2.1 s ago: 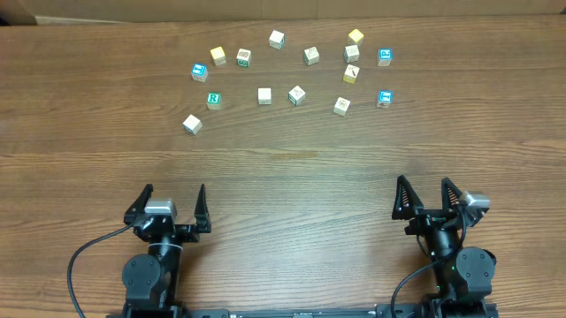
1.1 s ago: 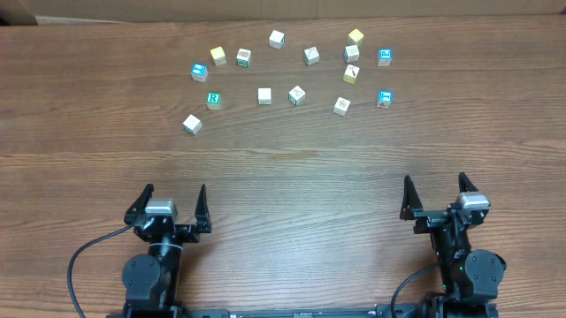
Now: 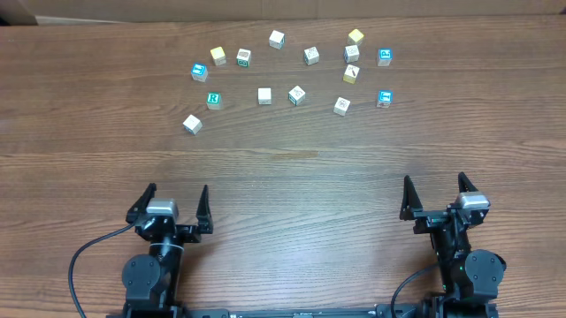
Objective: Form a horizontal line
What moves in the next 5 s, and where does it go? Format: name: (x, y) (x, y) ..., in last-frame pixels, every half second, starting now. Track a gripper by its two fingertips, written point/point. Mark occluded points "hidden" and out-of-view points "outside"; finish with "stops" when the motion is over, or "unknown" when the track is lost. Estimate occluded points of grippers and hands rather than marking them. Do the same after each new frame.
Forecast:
green letter R block: (214, 101) (214, 101) (214, 101) (214, 101) (214, 101) (214, 101) (214, 101) (214, 101) (213, 102) (216, 100) (232, 95)
robot's left gripper: (156, 185)/(203, 187) (119, 157)/(174, 153) (131, 89)/(181, 87) (162, 101)/(205, 99) (186, 79)/(227, 75) (197, 97)/(230, 95) (203, 93)/(224, 94) (206, 94)/(221, 96) (208, 95)/(219, 96) (212, 94)/(220, 94) (230, 95)/(237, 95)

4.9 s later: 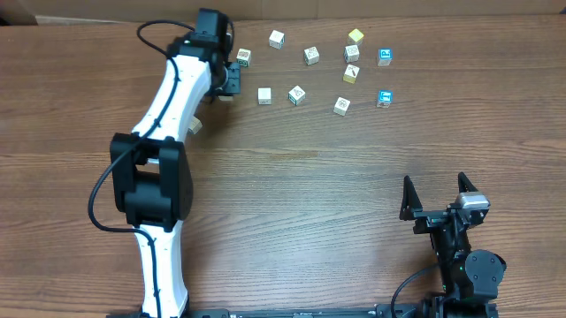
green letter R block: (225, 92) (259, 107) (236, 109) (172, 109) (156, 126) hidden (112, 168) (113, 167) hidden hidden (117, 162)
robot's left gripper: (223, 88)/(231, 88) (254, 101)/(261, 101) (234, 106)/(241, 106) (164, 102)/(171, 101) (138, 130)/(146, 128) (91, 153)/(99, 151) (111, 163)/(118, 164) (109, 162)/(116, 162) (107, 158)/(115, 158) (107, 153)/(117, 153) (110, 158)/(125, 157)

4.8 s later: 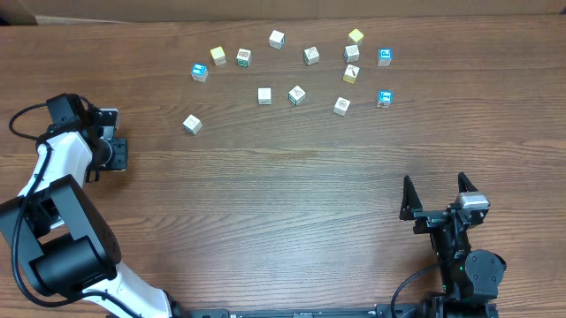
white wooden block: (192, 125) (192, 125) (192, 125) (192, 125) (192, 125) (192, 125) (193, 125) (191, 126) (178, 131) hidden hidden
robot's left gripper: (113, 158)/(122, 158) (107, 160)/(128, 160) (64, 72)/(101, 76) (170, 83)/(198, 81) (181, 117)/(203, 104) (180, 127)/(200, 112) (186, 127)/(201, 116) (190, 126)/(196, 121) (171, 135)/(179, 133) (152, 153)/(161, 152) (134, 154)/(142, 153)

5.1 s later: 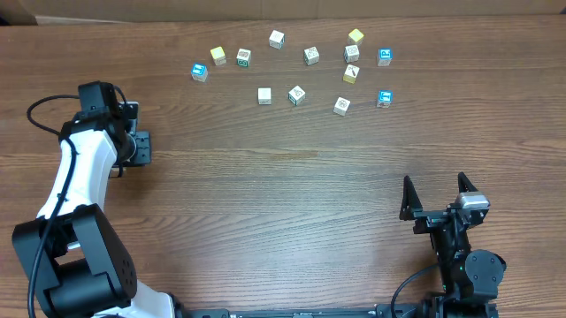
robot's left gripper: (133, 155)/(142, 154) (141, 160)/(149, 161) (142, 161)/(150, 161) (136, 162)/(144, 162) (134, 161)/(142, 161) (132, 157)/(140, 157) (131, 158)/(142, 157) (130, 157)/(143, 157) (127, 149)/(141, 148) (131, 122)/(146, 121) (218, 48)/(238, 55)

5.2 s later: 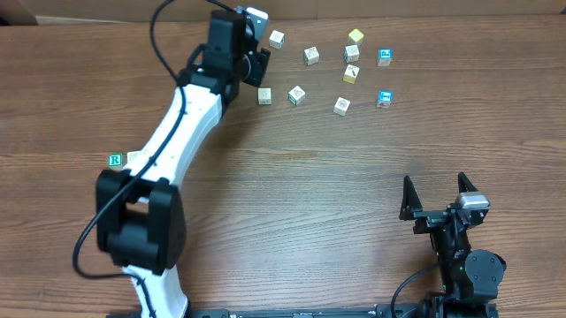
white wooden block: (264, 96) (264, 96) (264, 96) (264, 96) (264, 96) (264, 96) (264, 96) (264, 99) (222, 98) (185, 114) (162, 162)
robot's left gripper: (242, 48)/(262, 55) (266, 58)/(284, 62) (259, 73)/(279, 74) (255, 87)/(274, 87) (259, 91)/(274, 90) (259, 93)/(273, 92) (261, 93)/(271, 93) (260, 96)/(267, 96) (213, 93)/(221, 93) (178, 112)/(187, 111) (154, 159)/(162, 156)

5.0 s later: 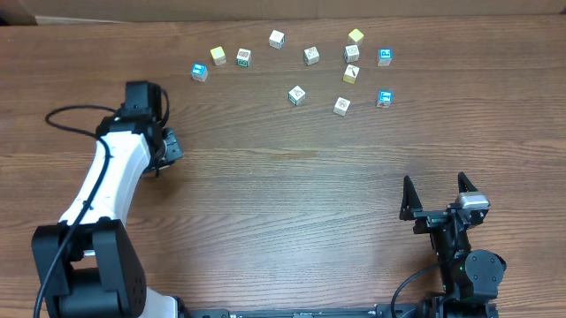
robot's left gripper: (154, 159)/(162, 156) (153, 161)/(161, 159) (151, 153)/(159, 151) (153, 155)/(160, 153) (153, 154)/(160, 152) stops

